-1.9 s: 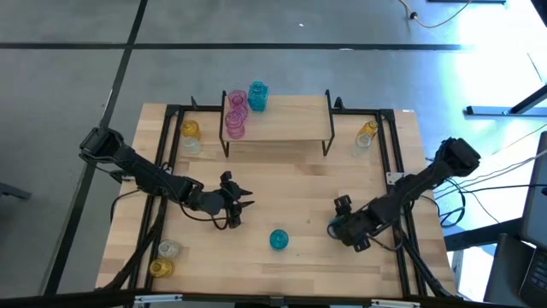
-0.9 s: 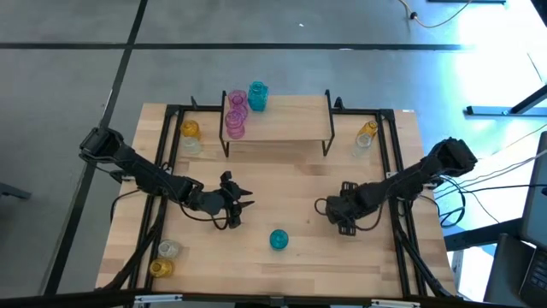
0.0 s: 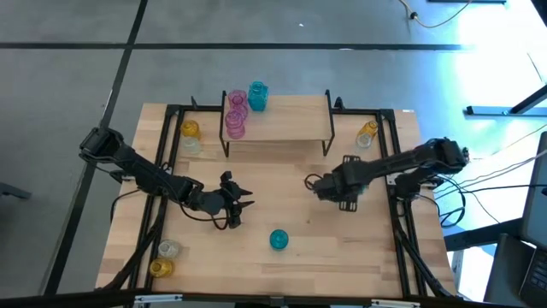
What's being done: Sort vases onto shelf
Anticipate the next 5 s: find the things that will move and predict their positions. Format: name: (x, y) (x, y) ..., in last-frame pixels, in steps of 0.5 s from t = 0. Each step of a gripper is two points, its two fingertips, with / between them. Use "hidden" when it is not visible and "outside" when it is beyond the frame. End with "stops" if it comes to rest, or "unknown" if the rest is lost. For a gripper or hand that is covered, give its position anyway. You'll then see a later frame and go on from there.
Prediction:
teal glass vase: hidden hidden (364, 201) (357, 201) (350, 200) stops
robot's right gripper: (349, 191)/(350, 176) (364, 204)/(364, 189) (360, 210)/(360, 196) (350, 210)/(349, 196) (345, 211)/(344, 194) (337, 209)/(336, 190) (349, 195)/(352, 175) (354, 192)/(360, 171) (358, 196)/(362, 178) (353, 204)/(355, 188) (352, 206)/(354, 191)

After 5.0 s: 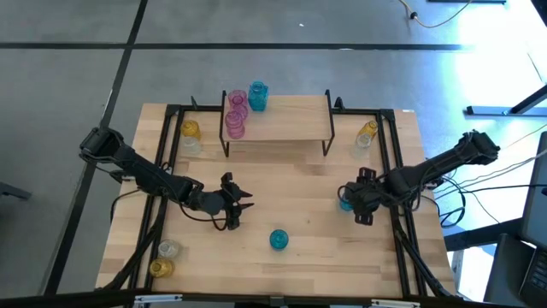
teal glass vase: (349, 201) (349, 201) (348, 200) (347, 200) (347, 200) (344, 199) (331, 193) (318, 189) (317, 190) stops
robot's right gripper: (352, 206)/(354, 191) (352, 202)/(353, 193) (351, 203)/(352, 194) (351, 204)/(352, 194) (350, 203)/(351, 192) (347, 199)/(348, 193) (332, 195)/(333, 187) (319, 189)/(320, 182) (312, 192)/(312, 184) stops

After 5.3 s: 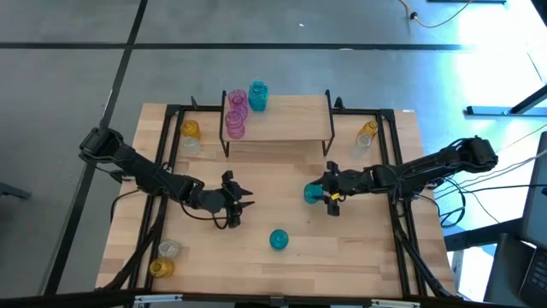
teal glass vase: (314, 193) (311, 192) (305, 187) (297, 172) (289, 141) (272, 126) (263, 121) (260, 117) stops
robot's right gripper: (310, 196)/(311, 185) (308, 193)/(309, 186) (302, 188)/(303, 181) (295, 172)/(296, 165) (286, 141)/(288, 134) (268, 124)/(271, 117) (261, 123)/(263, 116) (257, 117)/(260, 110) stops

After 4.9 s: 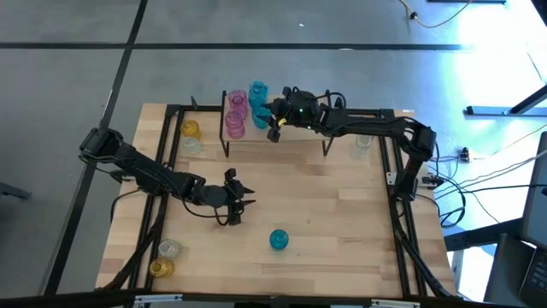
teal glass vase: (279, 240) (279, 240) (279, 240) (279, 240) (279, 240) (279, 240) (279, 240) (279, 240) (279, 240) (277, 235) (274, 229)
robot's left gripper: (255, 193)/(256, 200) (254, 193)/(255, 200) (254, 193)/(255, 201) (254, 193)/(255, 201) (254, 194)/(255, 202) (254, 204)/(254, 212) (257, 217)/(257, 224) (254, 218)/(255, 225) (255, 216)/(256, 223) stops
robot's right gripper: (258, 115)/(260, 108) (255, 112)/(258, 106) (254, 112)/(257, 106) (253, 110)/(259, 98) (270, 125)/(274, 111) (291, 202)/(288, 189) (289, 236)/(284, 222) (281, 241)/(277, 227) (278, 245)/(273, 231) (276, 239)/(272, 226) (273, 230)/(272, 225)

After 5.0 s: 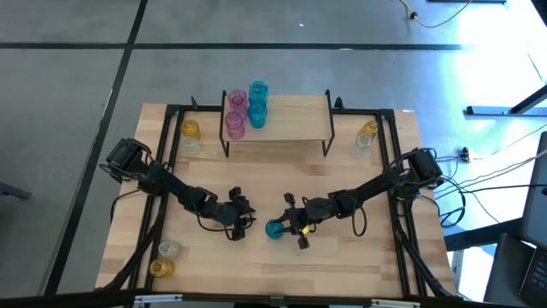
teal glass vase: (274, 229) (274, 224) (276, 210) (268, 175) (264, 141) (255, 130) stops
robot's right gripper: (273, 230)/(272, 225) (273, 226)/(272, 221) (274, 211)/(274, 207) (266, 175)/(266, 170) (262, 141)/(263, 137) (253, 129)/(255, 124) (255, 124)/(257, 119) stops

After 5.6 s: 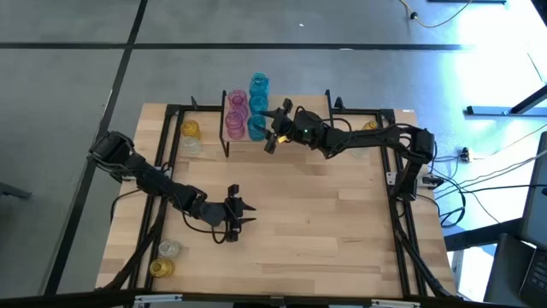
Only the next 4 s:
robot's right gripper: (254, 123)/(259, 112) (255, 121)/(260, 111) (263, 131)/(266, 120) (263, 152)/(264, 141) (259, 148)/(261, 137) (259, 145)/(261, 134) (259, 143)/(262, 132) (261, 144)/(264, 133) (311, 156)/(314, 144)

